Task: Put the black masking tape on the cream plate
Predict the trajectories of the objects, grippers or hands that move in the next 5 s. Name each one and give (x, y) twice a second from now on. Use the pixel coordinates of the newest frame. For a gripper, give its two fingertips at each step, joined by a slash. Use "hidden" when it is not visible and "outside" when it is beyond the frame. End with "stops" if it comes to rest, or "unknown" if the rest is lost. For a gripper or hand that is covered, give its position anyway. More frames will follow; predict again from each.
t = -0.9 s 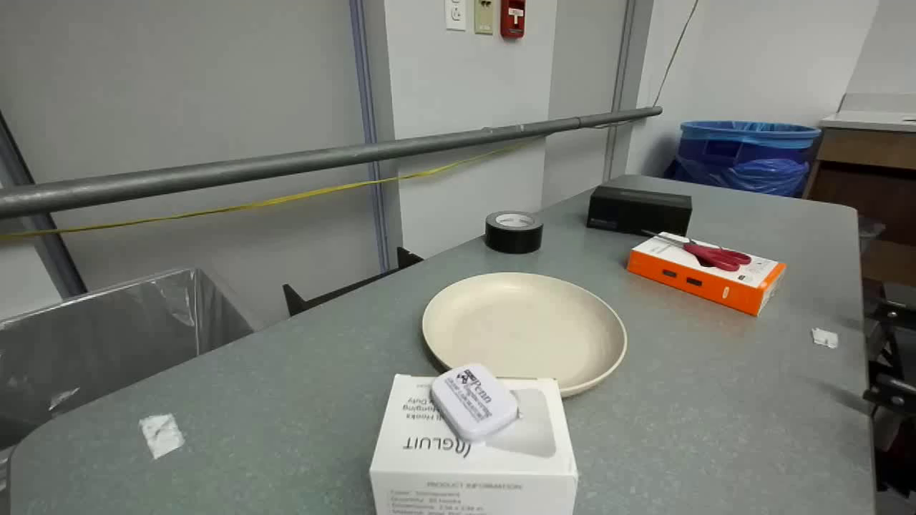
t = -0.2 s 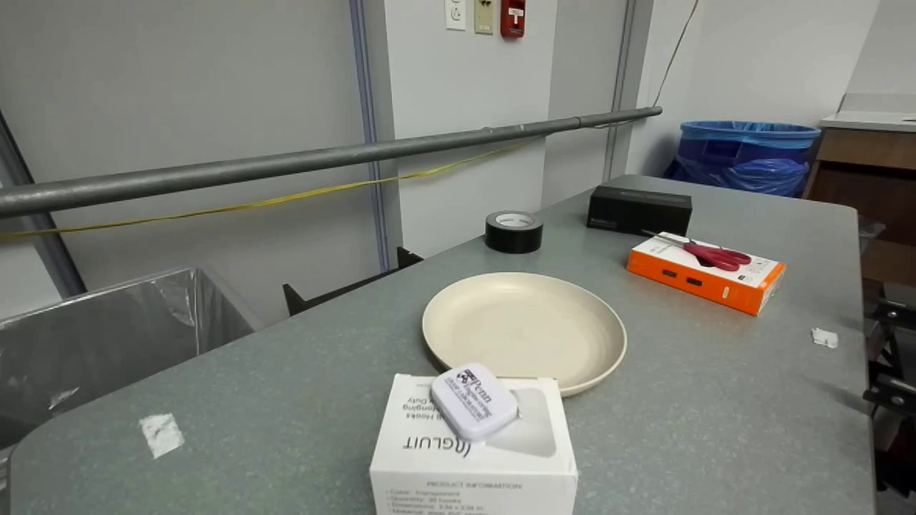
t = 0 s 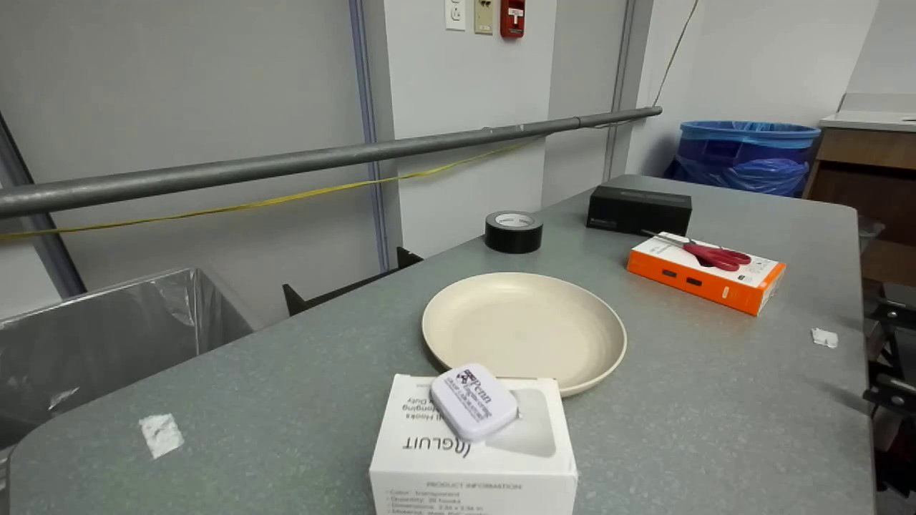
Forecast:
black tape roll: (514, 232) (514, 232) (514, 232) (514, 232) (514, 232) (514, 232) (514, 232) (502, 216) (482, 195) (455, 216) (465, 262)
black two-finger gripper: outside (574, 65)/(608, 66) (550, 120)/(582, 116) (534, 138)/(569, 133) (498, 202)/(535, 191) (482, 230)/(518, 218) (484, 240)/(511, 228) (477, 225)/(494, 216) (461, 203)/(471, 197) (435, 231)/(445, 218) (452, 287)/(459, 267)

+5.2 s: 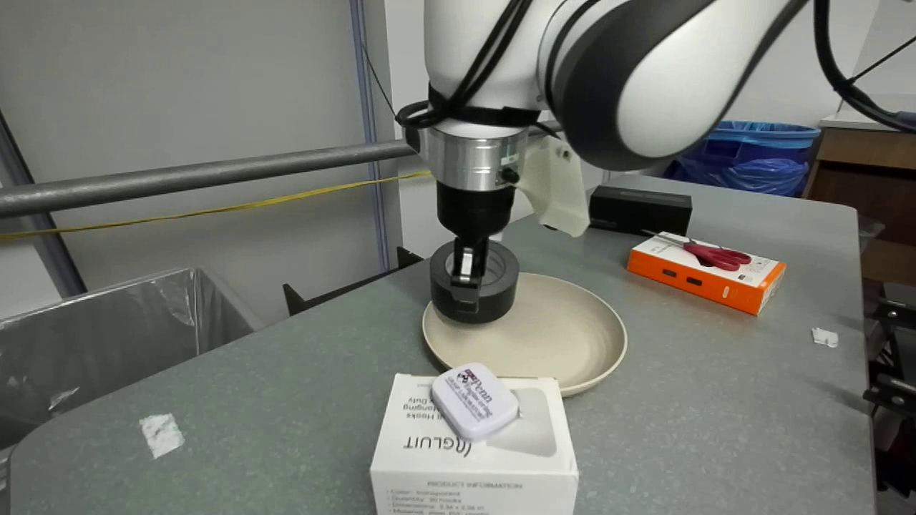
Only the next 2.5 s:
black tape roll: (474, 280) (553, 313) (563, 297) (545, 291) (515, 300) (514, 314)
black two-finger gripper: (465, 310)/(469, 288) (574, 348)/(563, 324) (585, 329)/(576, 307) (559, 324)/(554, 301) (520, 329)/(520, 308) (505, 342)/(509, 294)

